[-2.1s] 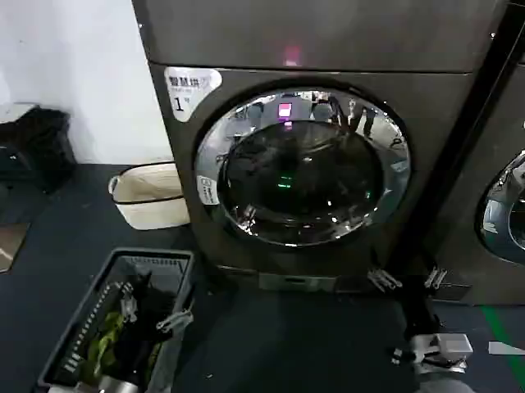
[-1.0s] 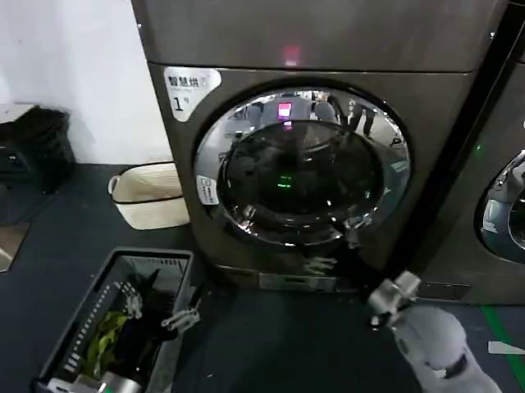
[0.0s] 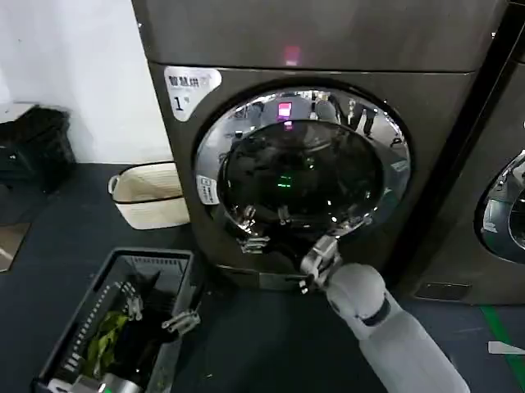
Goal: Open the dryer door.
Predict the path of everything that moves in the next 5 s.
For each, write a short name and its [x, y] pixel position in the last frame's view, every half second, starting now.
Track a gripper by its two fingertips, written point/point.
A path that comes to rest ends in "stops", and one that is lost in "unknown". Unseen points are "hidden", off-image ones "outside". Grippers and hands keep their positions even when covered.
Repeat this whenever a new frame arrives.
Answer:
round chrome and glass dryer door: [302, 167] [302, 167] [302, 167] [302, 167] [302, 167] [300, 170] [298, 176] [298, 183] [299, 193] [303, 202] [308, 211]
left gripper: [160, 272]/[203, 287] [161, 273]/[204, 289] [161, 273]/[204, 289] [161, 273]/[204, 289] [162, 273]/[205, 289] [157, 272]/[200, 286] [141, 266]/[185, 275] [117, 256]/[162, 263] [101, 246]/[146, 252] [97, 235]/[142, 241] [103, 225]/[147, 231]
right gripper: [229, 230]/[265, 204] [212, 226]/[246, 200] [203, 221]/[234, 195] [196, 218]/[228, 191] [189, 216]/[223, 187] [185, 221]/[220, 190] [187, 243]/[219, 202] [196, 268]/[222, 216] [212, 295]/[230, 233] [224, 319]/[236, 251] [237, 344]/[245, 271]

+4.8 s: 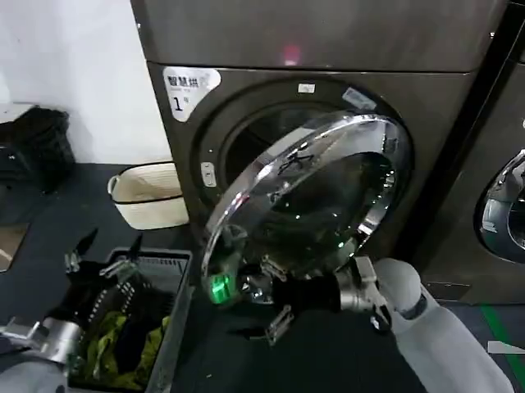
round chrome and glass dryer door: [305, 207] [312, 218] [318, 230] [318, 230] [318, 230] [322, 234] [348, 253] [405, 273] [458, 276] [468, 274] [477, 272]
left gripper: [97, 228]/[142, 233] [112, 220]/[155, 228] [121, 204]/[164, 211] [167, 207]/[203, 224] [211, 216]/[242, 241] [246, 227]/[274, 258] [274, 245]/[305, 287] [319, 268]/[350, 315] [353, 279]/[388, 328] [377, 273]/[410, 320] [400, 267]/[432, 313]
right gripper: [227, 332]/[240, 262] [253, 361]/[254, 283] [271, 380]/[270, 304] [294, 362]/[292, 295] [337, 329]/[337, 274] [388, 296]/[400, 248] outside outside outside outside outside

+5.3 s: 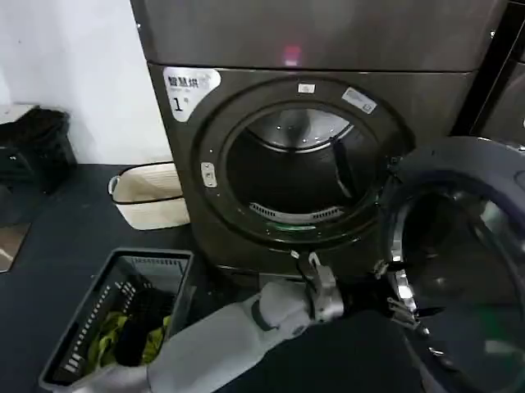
round chrome and glass dryer door: [483, 270] [496, 257] [501, 241] [499, 223] [498, 217] [499, 223] stops
left gripper: [414, 264]/[445, 309] [428, 258]/[460, 302] [440, 245]/[473, 286] [437, 233]/[469, 270] [432, 226]/[465, 261] [450, 224]/[486, 261] [437, 221]/[472, 262] [389, 220]/[418, 262] [302, 230]/[327, 272] [211, 261]/[227, 302] [149, 290]/[161, 334]

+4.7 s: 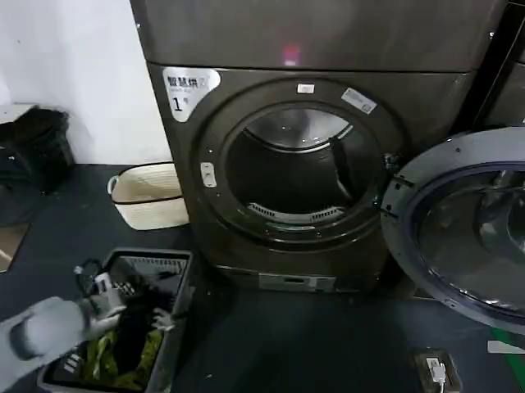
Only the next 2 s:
left gripper: [176, 273]/[189, 313] [131, 301]/[143, 348] [106, 304]/[114, 343] [98, 302]/[105, 338] [97, 305]/[103, 342]

